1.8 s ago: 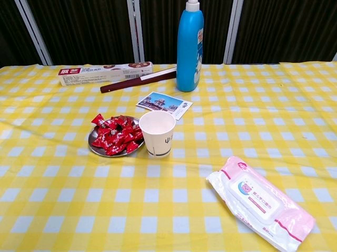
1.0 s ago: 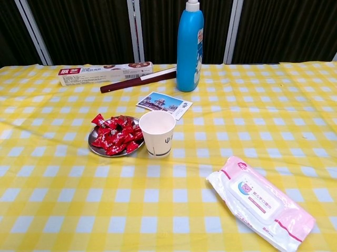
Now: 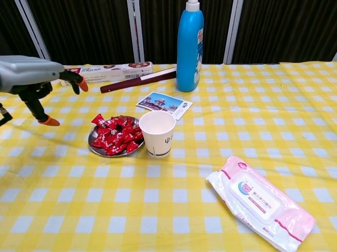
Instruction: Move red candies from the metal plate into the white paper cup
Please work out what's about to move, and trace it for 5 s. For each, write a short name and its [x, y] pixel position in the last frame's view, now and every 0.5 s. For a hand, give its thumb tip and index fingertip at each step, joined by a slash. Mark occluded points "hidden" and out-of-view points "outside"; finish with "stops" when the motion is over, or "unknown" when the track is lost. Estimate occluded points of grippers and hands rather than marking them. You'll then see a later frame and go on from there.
red wrapped candy: [110, 125] [110, 125] [109, 125] [107, 127] [103, 132] [103, 127] [102, 112] [116, 93] [141, 96] [148, 105] [153, 111]
red wrapped candy: [117, 133] [117, 133] [117, 133] [116, 133] [114, 135] [114, 131] [113, 117] [128, 100] [153, 103] [158, 113] [163, 118]
five-fingered robot hand: [59, 124]/[86, 91] [81, 136]/[107, 105] [101, 146]/[124, 118] [105, 148]/[125, 125] [103, 147]/[116, 131] [106, 140]/[115, 126] [106, 124]/[114, 112] [120, 107]/[128, 94] [145, 110]/[154, 97] [151, 120]/[160, 106] [155, 126]/[164, 112]

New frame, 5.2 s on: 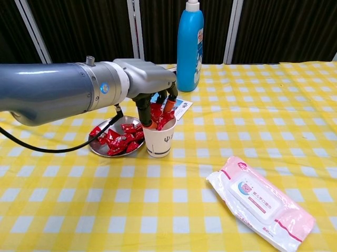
red wrapped candy: [155, 112] [155, 112] [154, 128] stops
red wrapped candy: [165, 119] [165, 119] [161, 127] stops
red wrapped candy: [129, 128] [129, 128] [129, 128] [129, 128] [129, 128] [129, 128] [128, 128] [126, 130] [125, 132] [125, 138] [123, 136]
five-fingered robot hand: [156, 127]/[166, 113] [157, 127]/[166, 113] [157, 126]/[169, 111] [153, 118]/[168, 99] [130, 115]/[151, 87] [109, 140]/[134, 111] [113, 149]/[137, 122] [114, 151]/[135, 127] [113, 150]/[132, 128] [116, 147]/[124, 135] [116, 141]/[120, 132]

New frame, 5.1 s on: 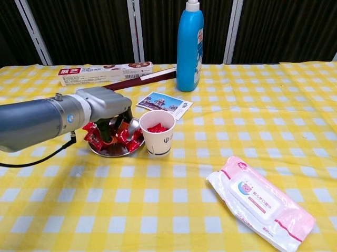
red wrapped candy: [123, 135] [124, 118] [132, 100] [150, 107] [158, 117] [160, 113] [165, 111] [163, 116] [153, 126] [151, 128] [150, 128]
five-fingered robot hand: [116, 141]/[119, 132] [118, 124]/[121, 114] [127, 106]/[129, 97] [144, 113]/[147, 103] [151, 124]/[155, 113] [153, 124]/[159, 113] [155, 125]/[165, 113] [155, 127]/[172, 107] [152, 128]/[181, 97] [131, 123]/[159, 88] [113, 124]/[132, 100]

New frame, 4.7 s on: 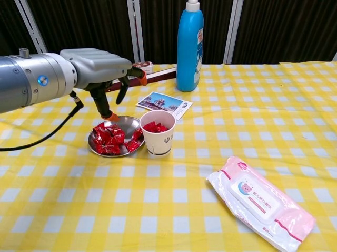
red wrapped candy: [138, 134] [138, 134] [138, 134] [138, 134] [137, 132] [132, 125] [133, 102] [149, 106] [166, 129] stops
five-fingered robot hand: [118, 119]/[144, 85] [110, 128]/[124, 111] [125, 132]/[133, 118] [133, 135]/[139, 122] [133, 136]/[137, 126] [128, 131]/[131, 122] [130, 108]/[131, 99] [143, 109]/[146, 99] [153, 123]/[159, 111] [122, 113]/[132, 93] [89, 134]/[102, 114]

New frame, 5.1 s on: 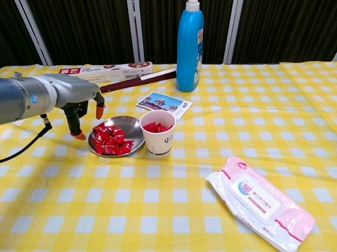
red wrapped candy: [116, 139] [116, 139] [116, 139] [116, 139] [116, 139] [118, 139] [120, 141] [119, 139] [117, 127] [127, 108] [157, 114]
five-fingered robot hand: [85, 139]/[98, 119] [96, 141]/[114, 114] [109, 142]/[127, 112] [110, 148]/[128, 117] [110, 152]/[126, 122] [110, 152]/[123, 128] [113, 154]/[125, 133] [116, 148]/[123, 134] [116, 135]/[120, 124] [127, 117]/[131, 105] [156, 123]/[160, 110]

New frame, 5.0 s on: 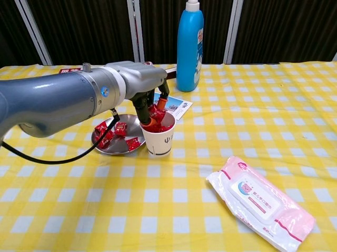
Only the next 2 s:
red wrapped candy: [157, 114] [160, 120] stops
five-fingered robot hand: [156, 123]/[160, 110] [155, 129]/[161, 112] [155, 116]/[164, 96] [119, 110]/[127, 90] outside

